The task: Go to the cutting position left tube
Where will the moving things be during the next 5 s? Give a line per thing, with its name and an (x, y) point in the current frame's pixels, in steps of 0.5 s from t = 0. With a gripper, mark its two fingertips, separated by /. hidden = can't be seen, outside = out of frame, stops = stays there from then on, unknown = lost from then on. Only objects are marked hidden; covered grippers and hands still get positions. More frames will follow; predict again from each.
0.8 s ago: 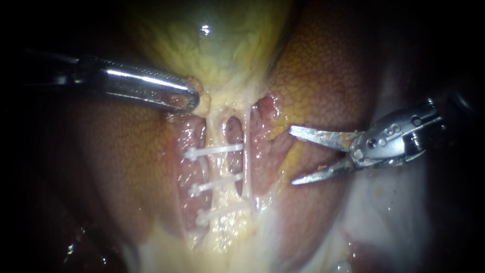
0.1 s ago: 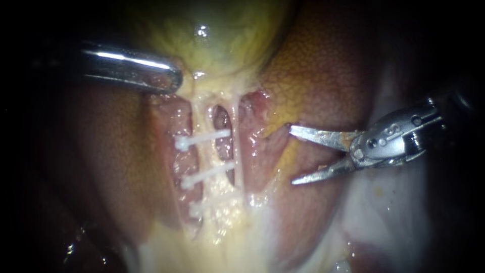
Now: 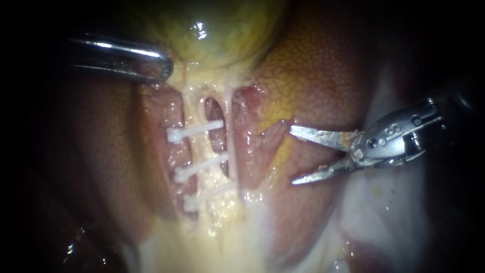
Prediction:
left gripper: (171, 70)/(170, 63) (166, 67)/(164, 60) (162, 65)/(160, 59) (162, 66)/(161, 59) (163, 67)/(161, 60) (163, 68)/(162, 61) (164, 69)/(162, 61) stops
right gripper: (290, 130)/(292, 183) (284, 126)/(287, 179) (276, 123)/(280, 176) (260, 119)/(268, 171) (244, 116)/(256, 167) (232, 118)/(243, 167) (222, 121)/(230, 168) (211, 124)/(217, 168) (198, 125)/(203, 166) (188, 133)/(190, 171) (181, 138)/(180, 174)

